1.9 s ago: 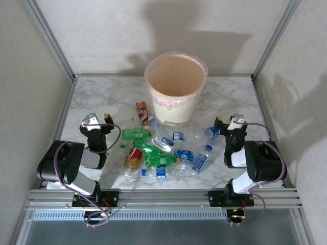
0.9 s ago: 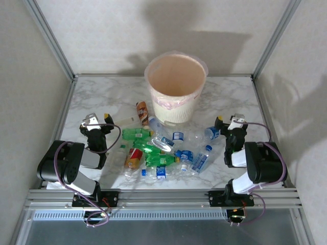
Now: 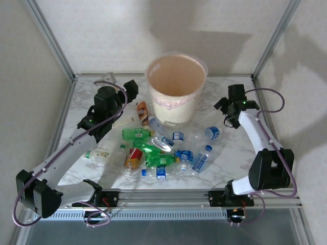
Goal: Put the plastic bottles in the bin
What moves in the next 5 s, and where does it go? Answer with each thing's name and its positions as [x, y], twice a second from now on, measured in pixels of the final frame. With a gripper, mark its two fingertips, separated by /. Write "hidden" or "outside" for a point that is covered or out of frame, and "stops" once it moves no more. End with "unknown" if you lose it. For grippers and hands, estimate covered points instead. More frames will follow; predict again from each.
clear bottle with blue label and white cap: [204, 135] [204, 135] [202, 134] [201, 133] [207, 112] [218, 77] hidden hidden hidden [176, 100] [176, 100]
robot's left gripper: [117, 88]/[132, 82] [124, 93]/[138, 89] [124, 94]/[138, 90] [124, 95]/[138, 91] [114, 96]/[128, 90] [106, 102]/[118, 93] [105, 106]/[117, 97] [102, 114]/[113, 104] [104, 130]/[112, 117] [111, 138]/[117, 123] [115, 132]/[119, 117]
robot's right gripper: [220, 108]/[233, 121] [211, 122]/[220, 136] [207, 124]/[215, 137] [207, 125]/[213, 135] [214, 115]/[220, 124] [232, 65]/[239, 76] [193, 57]/[204, 64] [186, 63]/[203, 71] [193, 72]/[212, 80] [194, 82]/[212, 89] [193, 82]/[212, 90]

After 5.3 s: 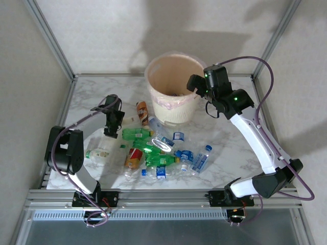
clear bottle with cream label and white cap: [123, 124] [121, 122] [120, 122] [119, 102] [130, 89] [142, 76] [145, 73] [160, 64] [172, 66] hidden hidden
robot's left gripper: [115, 133]/[120, 119] [116, 131]/[120, 119] [114, 129]/[118, 119] [110, 106]/[114, 96] [121, 77]/[128, 68] [138, 74]/[147, 68] [142, 71]/[150, 65] [134, 64]/[149, 54] [116, 64]/[131, 53] [112, 71]/[127, 59] [108, 80]/[123, 67]
robot's right gripper: [193, 82]/[212, 90] [194, 82]/[212, 90] [195, 83]/[213, 89] [169, 83]/[187, 84] [142, 82]/[159, 78] [138, 86]/[154, 82] [140, 86]/[151, 83] [146, 79]/[157, 78] [170, 69]/[180, 72] [165, 81]/[183, 85] [169, 67]/[188, 71]

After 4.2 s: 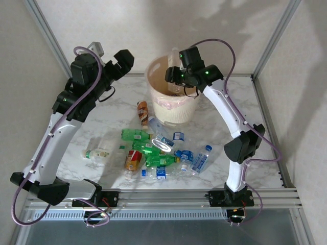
green-capped bottle with white patterned label: [99, 155] [99, 155] [99, 155] [99, 155] [99, 155] [99, 155] [101, 148] [114, 112] [127, 76] [140, 71] [155, 81]
robot's left gripper: [114, 66]/[129, 54] [111, 72]/[127, 60] [105, 90]/[119, 77] [90, 143]/[99, 126] [90, 161]/[97, 144] [92, 161]/[99, 146] [94, 159]/[100, 149] [91, 135]/[97, 126] [110, 73]/[116, 63] [151, 63]/[158, 54] [160, 70]/[169, 61]
robot's right gripper: [169, 77]/[179, 80] [165, 76]/[183, 80] [177, 71]/[197, 75] [179, 93]/[197, 94] [172, 98]/[188, 99] [167, 99]/[184, 99] [169, 93]/[186, 95] [166, 91]/[184, 93] [173, 90]/[191, 93] [184, 96]/[201, 100] [190, 97]/[208, 102]

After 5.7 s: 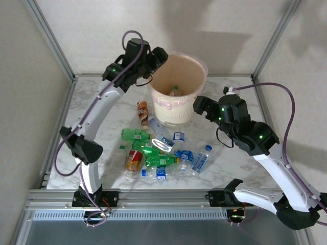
slim water bottle with blue cap and label: [201, 160] [201, 160] [201, 160] [201, 160] [201, 160] [202, 161] [209, 138] [208, 103] [199, 73] [188, 71] [181, 86]
robot's left gripper: [154, 66]/[165, 56] [113, 70]/[125, 58] [106, 88]/[117, 76] [110, 93]/[121, 82] [112, 98]/[123, 87] [112, 99]/[123, 89] [113, 102]/[123, 91] [113, 107]/[124, 97] stops
robot's right gripper: [199, 100]/[218, 108] [202, 122]/[220, 132] [201, 141]/[216, 150] [197, 150]/[211, 158] [197, 155]/[209, 163] [199, 157]/[208, 162] [206, 135]/[215, 141] [208, 95]/[218, 101] [195, 65]/[205, 70] [183, 58]/[194, 62] [177, 64]/[193, 69]

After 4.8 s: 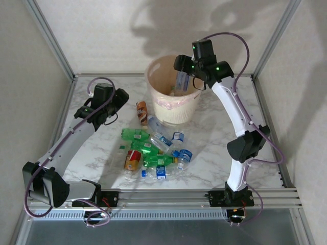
slim water bottle with blue cap and label: [182, 79] [180, 97] [180, 99] [180, 100] [180, 100] [180, 100] hidden hidden hidden hidden hidden
brown coffee bottle: [142, 114] [142, 114] [142, 114] [142, 114] [141, 115] [139, 113] [135, 105] [130, 97] [130, 92] [136, 88] [143, 85]
robot's left gripper: [114, 106]/[124, 95] [114, 107]/[124, 96] [125, 111]/[134, 102] [130, 108]/[140, 98] [134, 111]/[145, 102] [131, 113]/[140, 108] [130, 113]/[138, 108] [118, 90]/[126, 84] [126, 81]/[131, 73] [141, 79]/[145, 71] [143, 79]/[148, 70]
robot's right gripper: [178, 64]/[192, 69] [177, 61]/[192, 66] [178, 76]/[194, 80] [187, 92]/[203, 98] [186, 92]/[201, 98] [184, 91]/[200, 97] [187, 90]/[203, 96] [171, 91]/[186, 93] [145, 103]/[160, 101] [142, 104]/[153, 102] [143, 102]/[149, 102]

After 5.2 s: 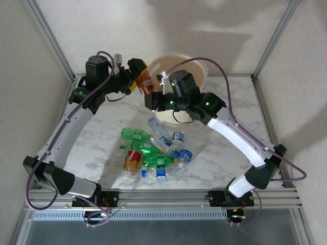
brown coffee bottle: [145, 84] [165, 69] [171, 70] hidden hidden hidden hidden hidden hidden hidden hidden
clear square bottle with green cap: [118, 160] [118, 160] [118, 160] [118, 160] [118, 160] [118, 160] [118, 160] [118, 159] [118, 152] [118, 118] [124, 93]
robot's left gripper: [139, 81]/[147, 67] [120, 78]/[131, 64] [107, 99]/[120, 87] [103, 112]/[116, 102] [109, 147]/[124, 140] [109, 160]/[126, 153] [112, 158]/[127, 152] [108, 159]/[121, 153] [110, 158]/[120, 153] [112, 121]/[121, 113] [132, 81]/[136, 73]
robot's right gripper: [145, 101]/[151, 100] [169, 72]/[176, 73] [165, 82]/[175, 83] [163, 74]/[179, 75] [166, 77]/[182, 78] [164, 80]/[180, 82] [165, 84]/[181, 86] [166, 84]/[183, 86] [168, 86]/[184, 88] [156, 91]/[171, 91] [146, 97]/[160, 95]

